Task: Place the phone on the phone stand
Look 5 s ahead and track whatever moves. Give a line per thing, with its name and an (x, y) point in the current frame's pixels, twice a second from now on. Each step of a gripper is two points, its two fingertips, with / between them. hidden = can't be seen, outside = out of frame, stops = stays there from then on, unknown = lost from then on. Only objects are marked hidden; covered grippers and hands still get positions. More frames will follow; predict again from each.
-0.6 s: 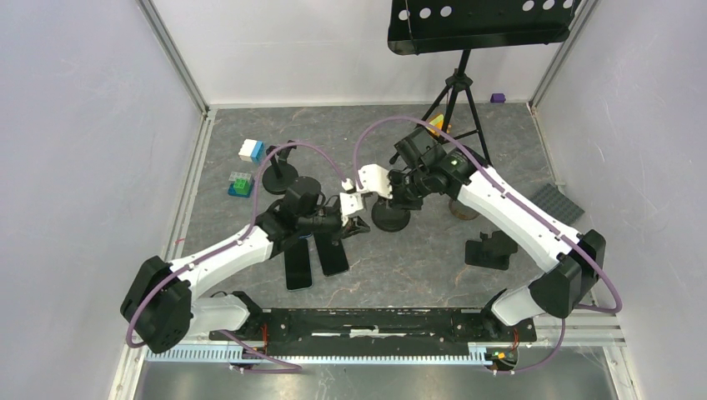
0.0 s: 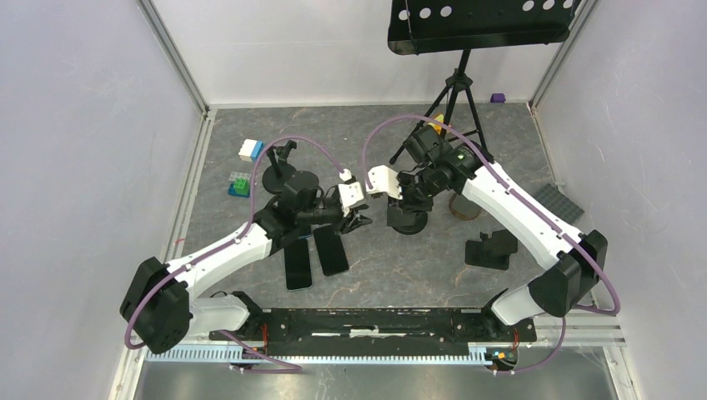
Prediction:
black phone stand with round base: (407, 214) (404, 215) (402, 216) (399, 217) (397, 218) (394, 219) (392, 221) (389, 222) (387, 223) stops
right gripper: (404, 211)/(402, 199) (402, 212)/(400, 200) (400, 213)/(398, 201) (398, 214)/(396, 202) (397, 216)/(394, 203) (395, 217)/(392, 205) (393, 218)/(390, 206) (391, 219)/(388, 207) (389, 220)/(386, 208) stops

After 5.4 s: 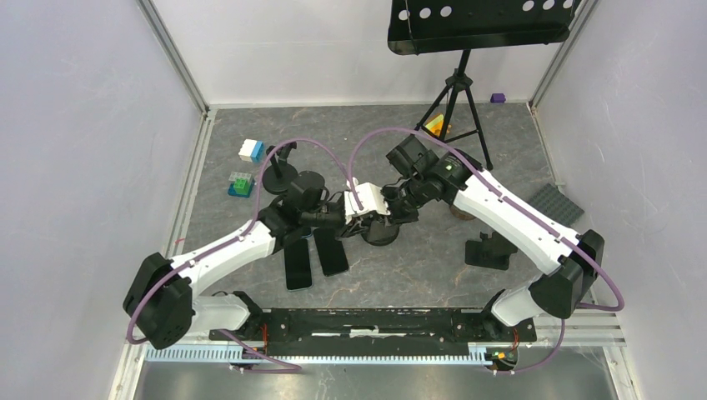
black phone stand with round base: (380, 225) (380, 224) (380, 222) (380, 220) (379, 218) (379, 216) (379, 214) stops
black smartphone: hidden hidden hidden hidden hidden hidden hidden (377, 210) (374, 202) (368, 190) (364, 182)
left gripper: (370, 229)/(368, 218) (370, 229)/(368, 217) (370, 229)/(368, 217) (370, 230)/(368, 216) (370, 230)/(369, 216) (370, 230)/(369, 215) (370, 231)/(369, 215) (370, 231)/(369, 214) (369, 222)/(365, 209) (368, 213)/(362, 203) (371, 208)/(363, 200)
right gripper: (383, 223)/(380, 211) (384, 221)/(380, 209) (384, 219)/(380, 207) (385, 218)/(381, 205) (385, 216)/(381, 203) (386, 214)/(381, 202) (386, 212)/(381, 200) (387, 210)/(381, 198) (388, 210)/(379, 194) (380, 210)/(379, 182) (371, 207)/(380, 174)

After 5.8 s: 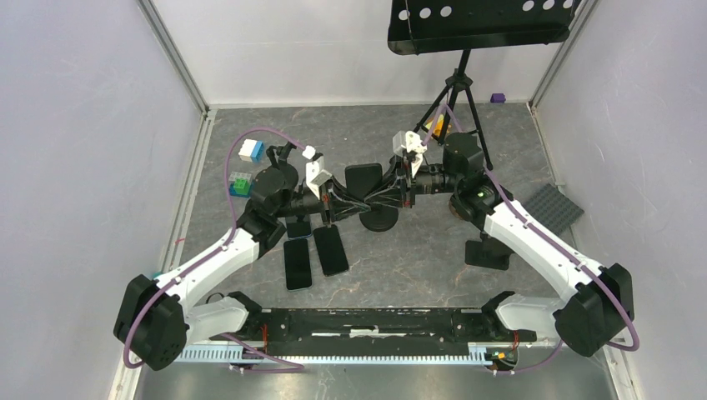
black smartphone: (363, 182) (370, 192) (375, 200) (376, 200) (377, 201) (378, 201) stops
left gripper: (371, 208)/(365, 201) (374, 213)/(369, 187) (376, 216)/(374, 176) (378, 215)/(376, 179) (380, 214)/(379, 181) (382, 213)/(382, 184) (384, 211)/(384, 186) (386, 210)/(387, 188) (388, 209)/(389, 191) (390, 208)/(392, 193) (392, 207)/(394, 196)
right gripper: (366, 201)/(376, 187) (373, 211)/(380, 198) (380, 220)/(385, 206) (384, 220)/(389, 205) (388, 220)/(393, 203) (393, 221)/(397, 202) (397, 221)/(401, 200) (402, 221)/(405, 199) (406, 222)/(409, 197) (410, 222)/(413, 196) (414, 222)/(416, 195)

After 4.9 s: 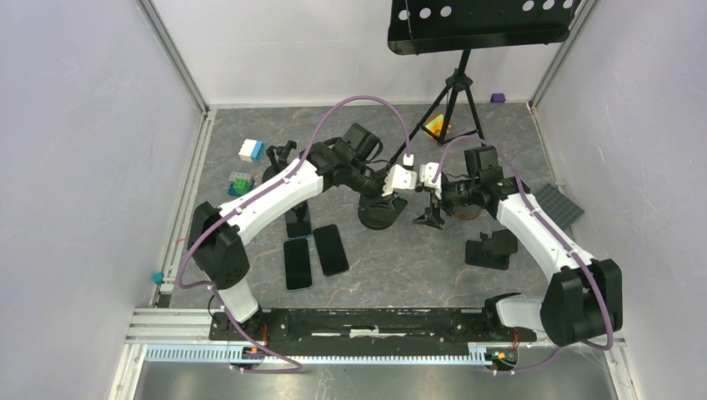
black smartphone: (382, 203) (381, 203) (379, 202) (378, 201) (377, 200) (375, 200) (374, 199) (373, 198) stops
right gripper: (414, 222)/(416, 194) (412, 221)/(414, 195) (410, 220)/(412, 195) (408, 219)/(410, 195) (406, 218)/(408, 195) (404, 217)/(406, 195) (402, 216)/(403, 196) (400, 215)/(401, 196) (398, 214)/(399, 196) stops

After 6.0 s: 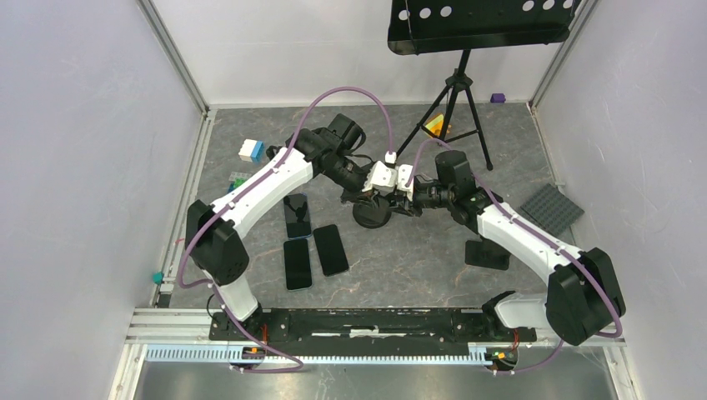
black phone stand with round base: (371, 208) (373, 206) (371, 202) (367, 195) (367, 192) stops
black smartphone: (366, 194) (366, 191) (365, 187) (363, 183) (363, 197) (360, 204) (356, 204) (351, 204) (342, 203) stops
left gripper: (376, 203)/(381, 193) (376, 199)/(382, 190) (374, 195)/(380, 186) (369, 191)/(376, 182) (363, 203)/(372, 192) (358, 208)/(368, 198) (353, 209)/(364, 199) (349, 210)/(360, 201) (342, 207)/(352, 197) stops
right gripper: (390, 210)/(390, 197) (392, 206)/(391, 194) (394, 205)/(394, 191) (394, 205)/(399, 188) (390, 200)/(398, 186) (388, 197)/(394, 185) (385, 196)/(388, 183) (383, 196)/(381, 181) (383, 196)/(382, 180) (383, 194)/(381, 178) (382, 188)/(379, 176)

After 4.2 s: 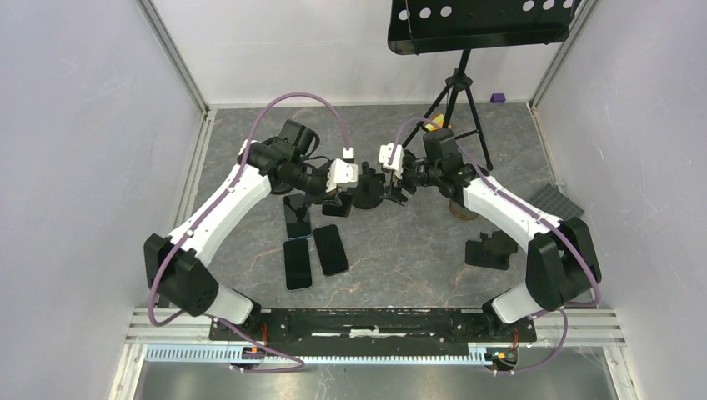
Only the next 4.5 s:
black phone stand with round base: (368, 188) (368, 188) (368, 188) (365, 197) (367, 204) stops
black smartphone: (338, 202) (340, 202) (342, 201) (370, 196) (379, 211) (378, 209) (378, 207) stops
left gripper: (338, 206)/(348, 196) (340, 205)/(350, 195) (342, 204)/(352, 195) (366, 198)/(371, 189) (377, 211)/(384, 202) (378, 210)/(385, 201) (379, 210)/(386, 200) stops
right gripper: (383, 197)/(382, 179) (382, 191)/(380, 177) (381, 185)/(378, 175) (382, 194)/(379, 182) (388, 199)/(385, 188) (389, 200)/(386, 189) stops

